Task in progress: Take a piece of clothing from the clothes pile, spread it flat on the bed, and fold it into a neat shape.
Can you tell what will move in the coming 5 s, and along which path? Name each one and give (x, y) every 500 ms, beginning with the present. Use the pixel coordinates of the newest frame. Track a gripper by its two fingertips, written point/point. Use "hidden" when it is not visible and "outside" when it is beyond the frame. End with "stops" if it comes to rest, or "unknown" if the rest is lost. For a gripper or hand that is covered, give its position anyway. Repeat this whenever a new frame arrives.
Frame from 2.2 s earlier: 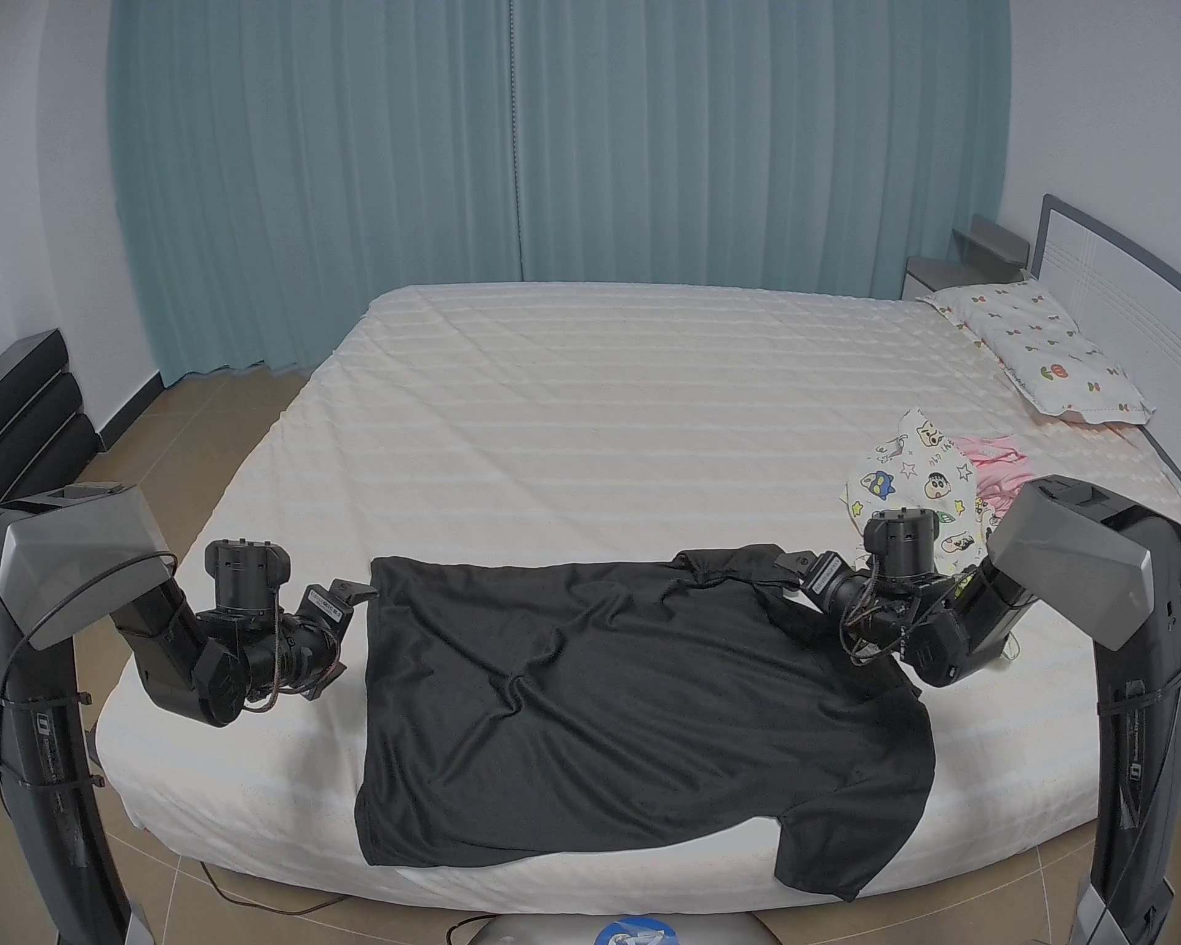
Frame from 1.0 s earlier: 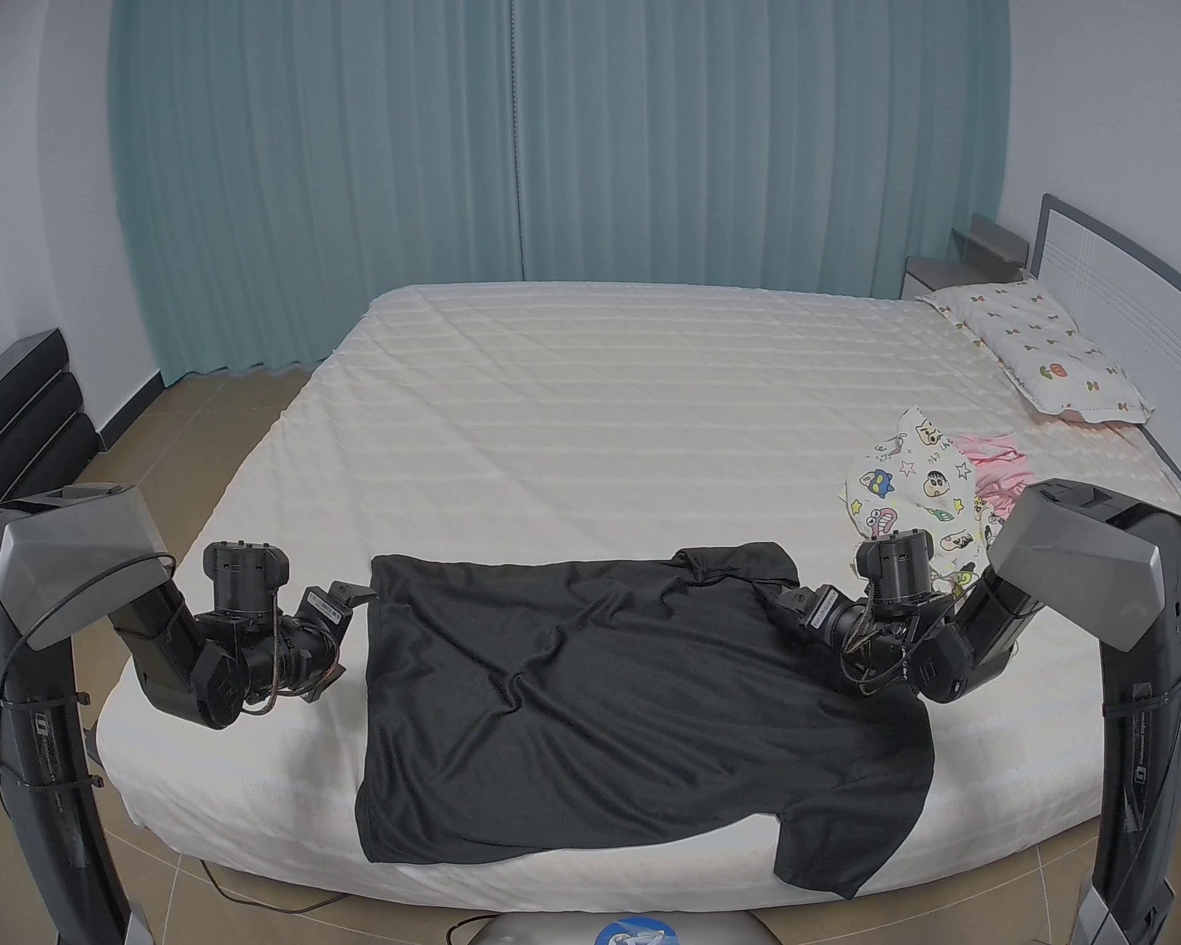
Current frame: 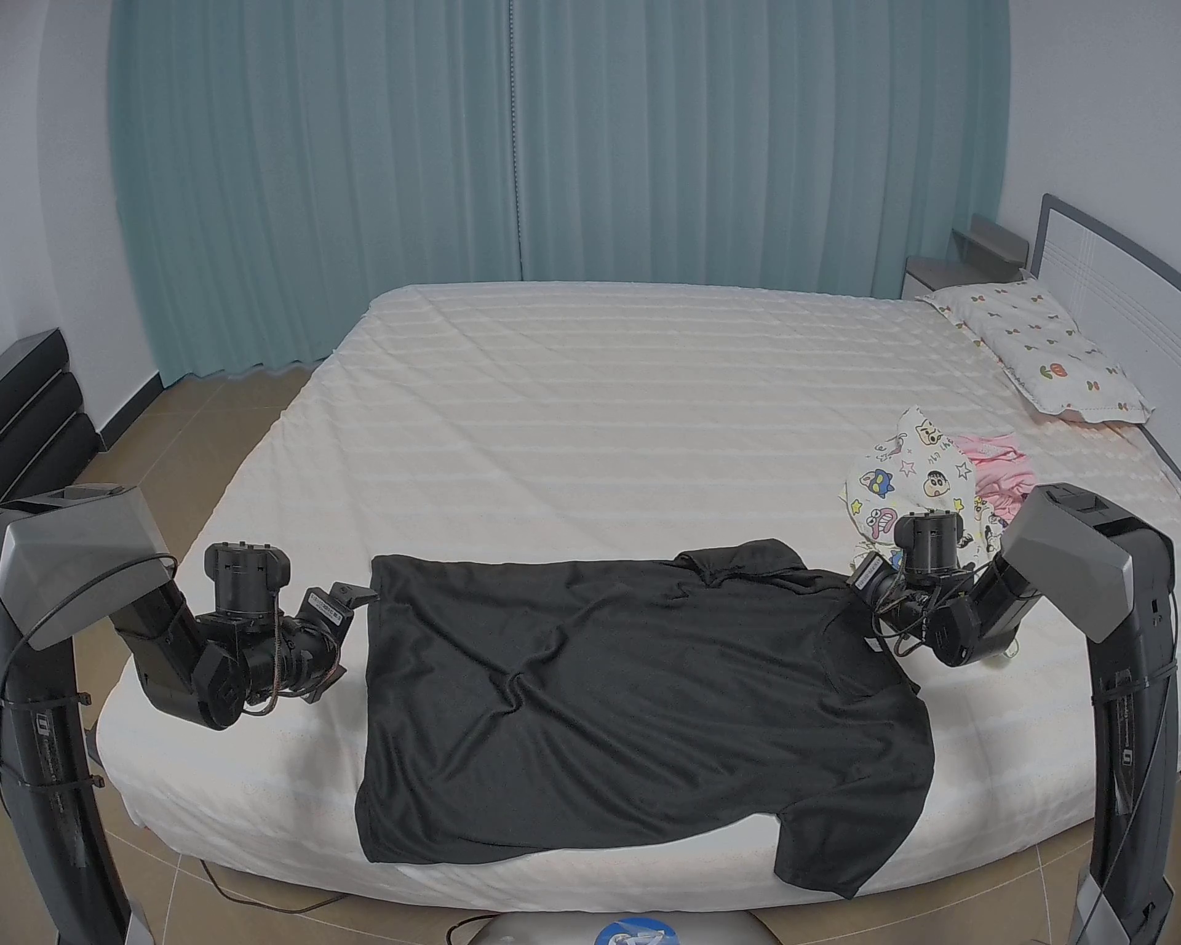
robot's right gripper: (869, 580)/(871, 582) (862, 569)/(896, 604) (819, 502)/(866, 553) (738, 538)/(790, 583) (726, 510)/(775, 555) (746, 446)/(786, 490) (765, 489)/(817, 517) (763, 531)/(798, 543) (810, 517)/(813, 519) (768, 504)/(821, 528) (752, 532)/(806, 548)

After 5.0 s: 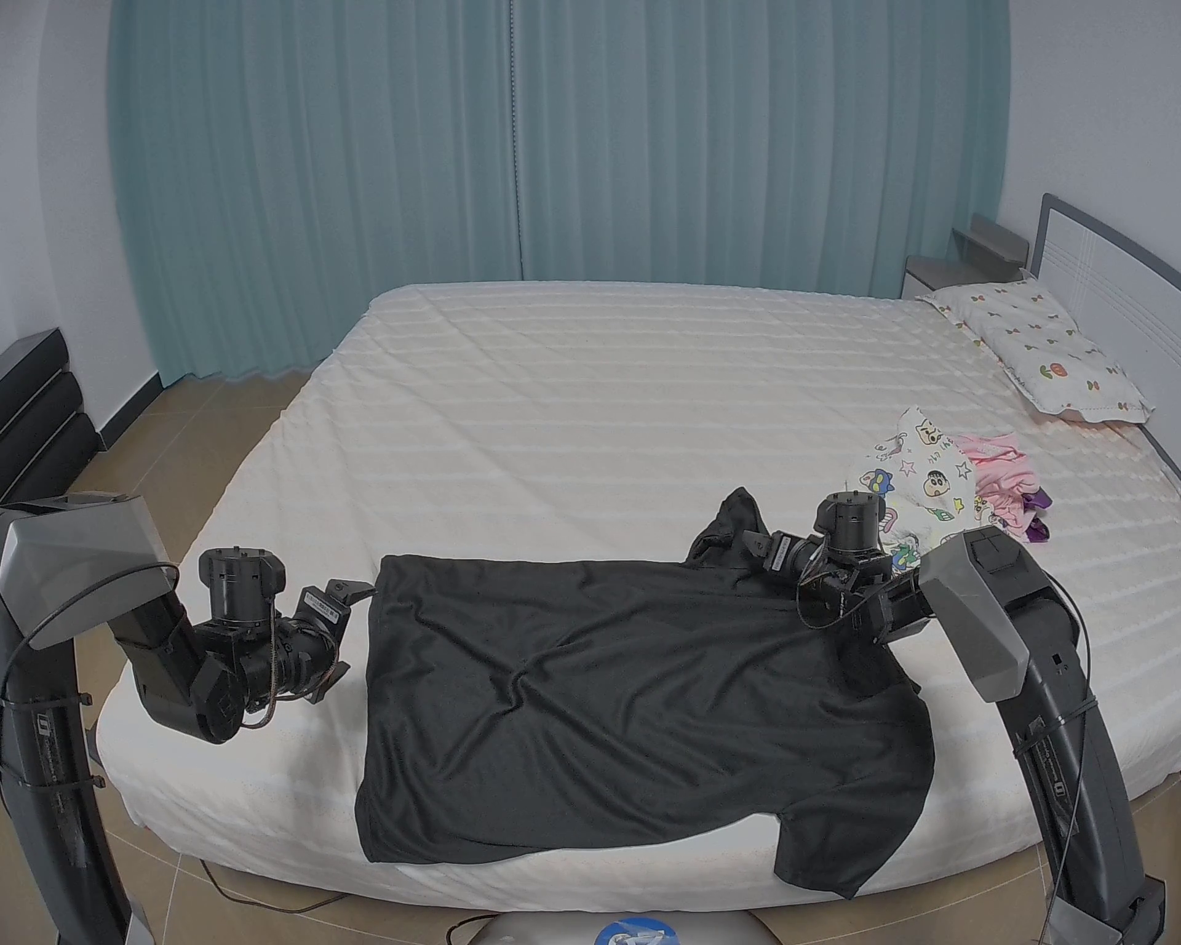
black T-shirt: (640, 698) (643, 695) (648, 691) (648, 692) (648, 692) (648, 692) (648, 692) (648, 686) (644, 676) stops
robot's left gripper: (348, 662)/(373, 590) (348, 662)/(373, 590) (347, 663)/(373, 591) (347, 624)/(385, 563) (373, 564)/(418, 512) (400, 581)/(447, 535) (415, 574)/(448, 544) (401, 520)/(404, 517) (371, 486)/(374, 483) (370, 508)/(373, 505) (346, 552)/(390, 506)
robot's right gripper: (752, 532)/(806, 548) (805, 522)/(808, 523) (829, 511)/(832, 512) (826, 511)/(829, 512) (817, 517)/(820, 518) (821, 516)/(823, 518) (820, 518)/(822, 520) (821, 489)/(824, 491) (832, 442)/(834, 443) (817, 462)/(833, 471) (791, 493)/(844, 519)

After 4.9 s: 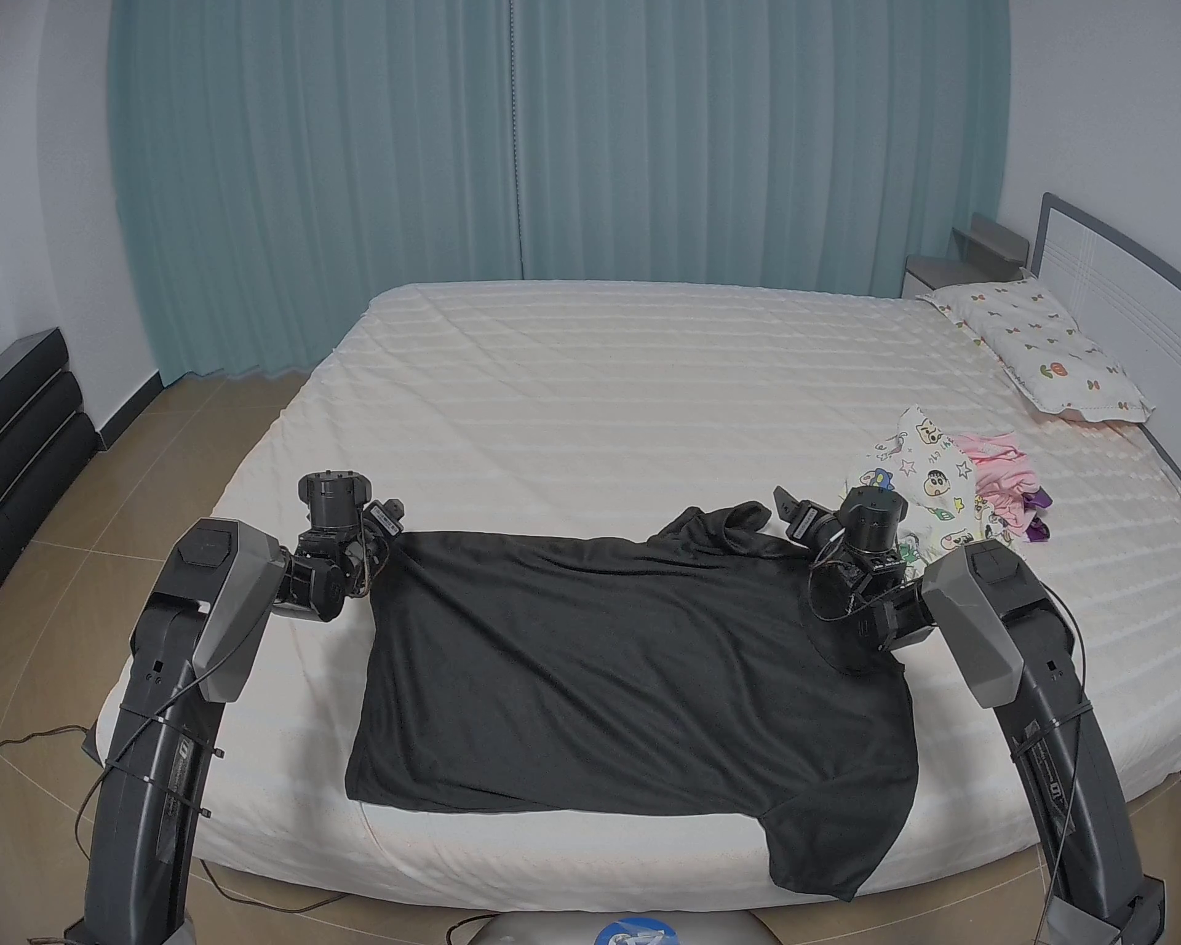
black T-shirt: (640, 674) (640, 672) (640, 652) (640, 626) (640, 626) (640, 626) (636, 628) (629, 631) (628, 631) (626, 625) (622, 622)
robot's left gripper: (350, 552)/(394, 507) (321, 564)/(364, 510) (321, 657)/(361, 597) (341, 732)/(388, 675) (360, 743)/(414, 694) (370, 728)/(374, 725) (345, 745)/(348, 742) (326, 743)/(330, 741) (331, 740)/(334, 737) (332, 738)/(335, 735) (337, 731)/(340, 729)
robot's right gripper: (788, 488)/(841, 513) (823, 525)/(877, 554) (860, 573)/(910, 611) (888, 641)/(928, 681) (881, 659)/(922, 698) (878, 663)/(920, 702) (865, 683)/(908, 719) (852, 699)/(898, 730) (854, 696)/(864, 703) (877, 658)/(880, 659) (850, 638)/(855, 641)

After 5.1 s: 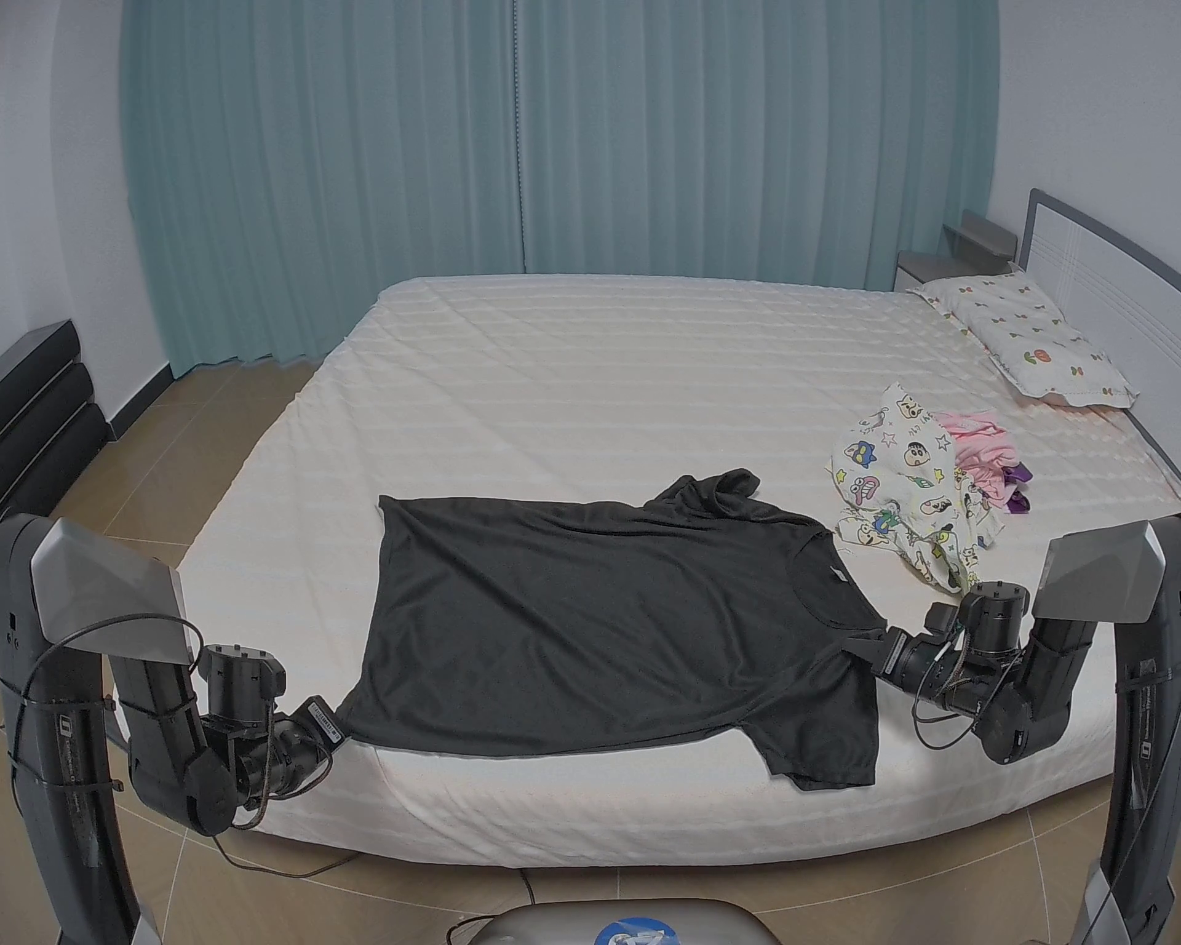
black T-shirt: (622, 622) (622, 623) (622, 624) (623, 624) (626, 625) (627, 636) (627, 653) (627, 659) (626, 657) (626, 655) (620, 646)
robot's left gripper: (337, 730)/(340, 728) (338, 730)/(341, 727) (338, 731)/(341, 728) (336, 729)/(339, 726) (334, 727)/(337, 724) (314, 743)/(317, 741) (307, 780)/(311, 779) (300, 832)/(304, 832) (300, 832)/(304, 831) (293, 730)/(297, 729) (295, 681)/(299, 679)
robot's right gripper: (844, 638)/(856, 645) (856, 664)/(899, 682) (824, 691)/(869, 702) (859, 707)/(861, 707) (886, 721)/(888, 722) (903, 762)/(905, 762) (910, 783)/(912, 783) (929, 798)/(932, 797) (924, 787)/(926, 787) (925, 711)/(927, 710) (909, 682)/(911, 681)

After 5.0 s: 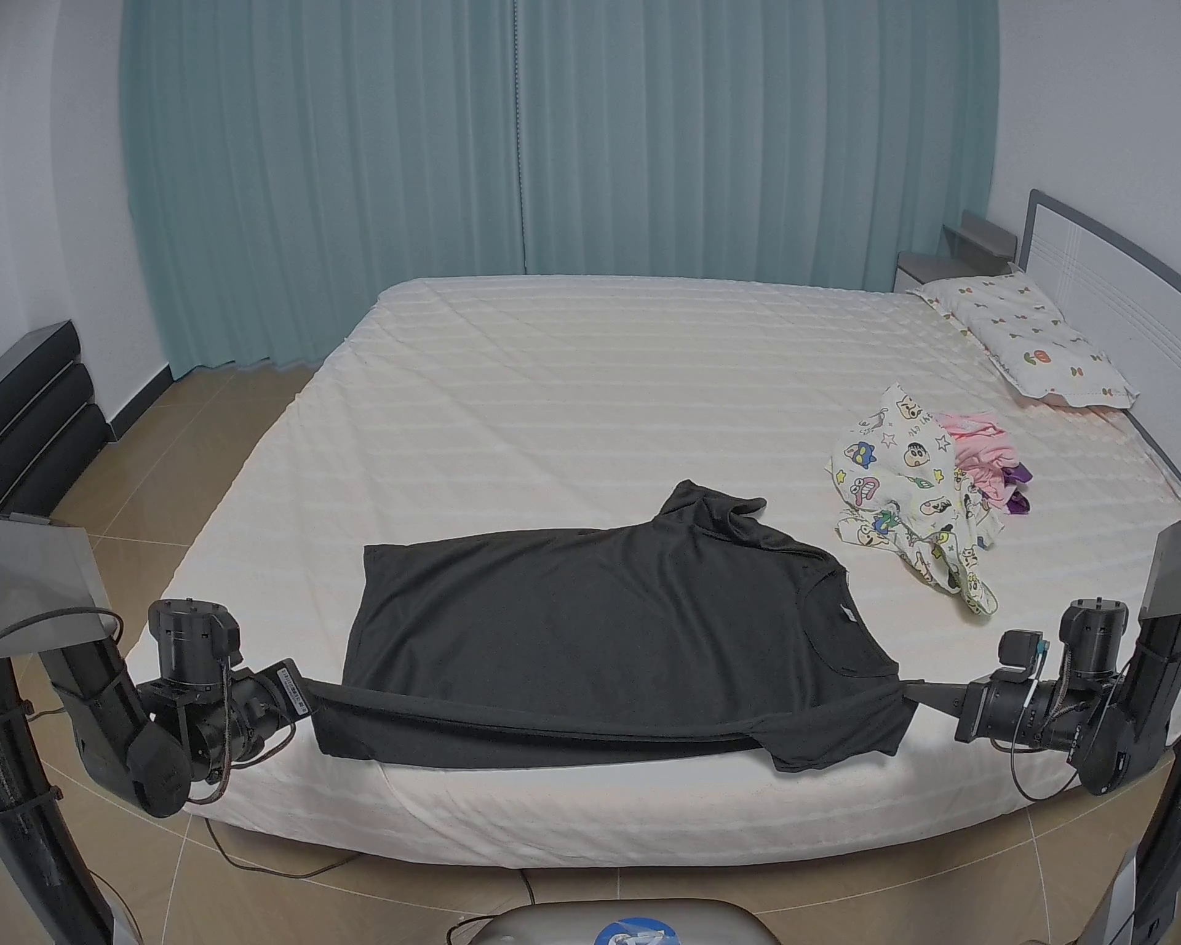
black T-shirt: (620, 646) (620, 639) (620, 639) (620, 639) (620, 639) (620, 639) (620, 639) (620, 646) (620, 686) (620, 703) (620, 703)
robot's left gripper: (295, 681)/(299, 679) (300, 661)/(304, 659) (315, 654)/(319, 652) (323, 655)/(327, 653) (337, 663)/(340, 661) (336, 667)/(351, 656) (303, 674)/(358, 630) (295, 685)/(338, 626) (296, 705)/(338, 646) (300, 722)/(342, 663) (301, 724)/(343, 666)
robot's right gripper: (909, 682)/(911, 681) (910, 649)/(911, 648) (892, 645)/(894, 645) (879, 639)/(881, 639) (867, 644)/(869, 645) (859, 652)/(864, 653) (861, 629)/(898, 641) (901, 594)/(922, 639) (875, 627)/(901, 669) (847, 674)/(883, 702) (853, 687)/(892, 710)

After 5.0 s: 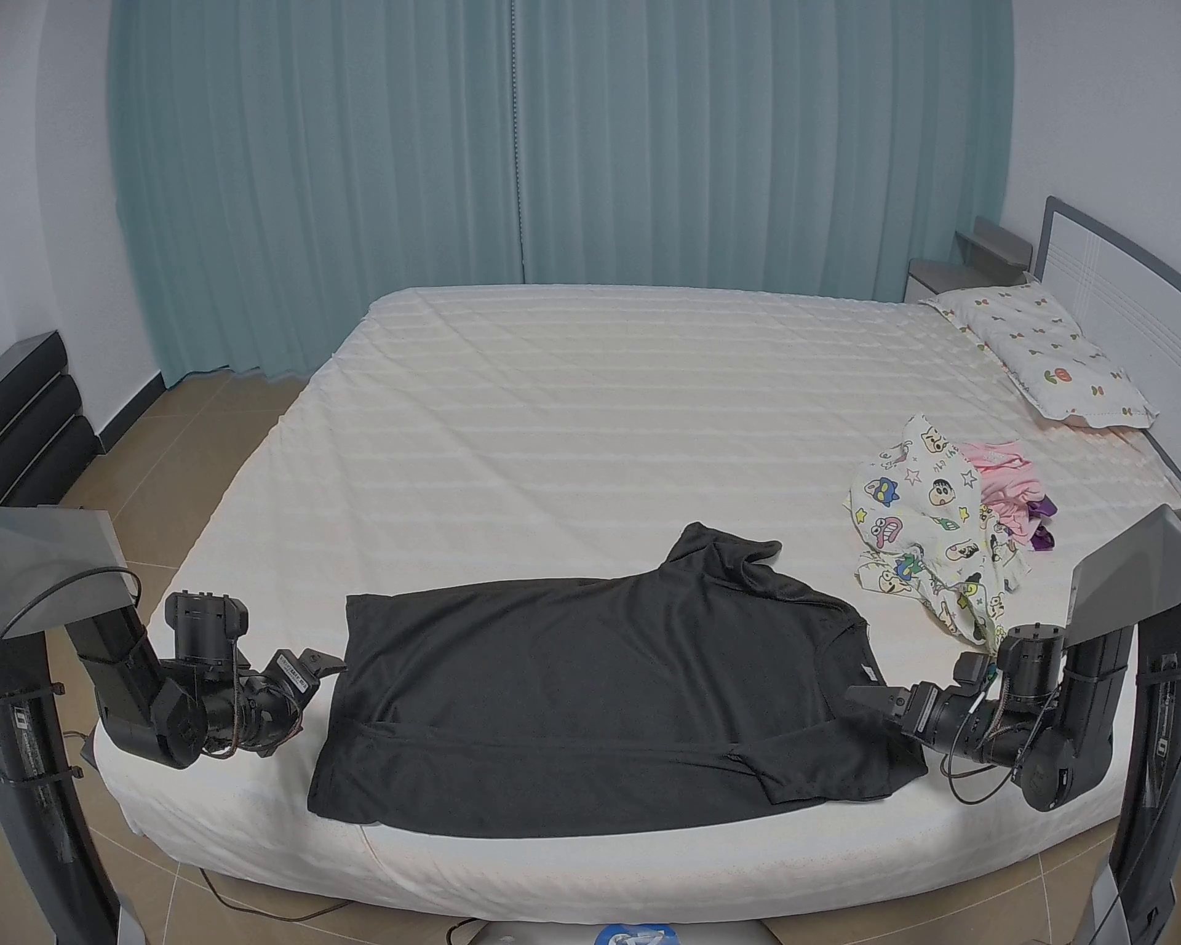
robot's left gripper: (301, 724)/(343, 666) (301, 723)/(343, 665) (301, 723)/(343, 665) (301, 724)/(343, 666) (301, 724)/(343, 665) (301, 734)/(344, 676) (307, 757)/(364, 727) (323, 772)/(332, 770) (315, 783)/(319, 782) (277, 748)/(337, 717) (308, 724)/(365, 690)
robot's right gripper: (853, 687)/(892, 710) (840, 714)/(884, 729) (856, 718)/(864, 721) (869, 712)/(871, 713) (877, 707)/(880, 708) (860, 697)/(901, 716) stops

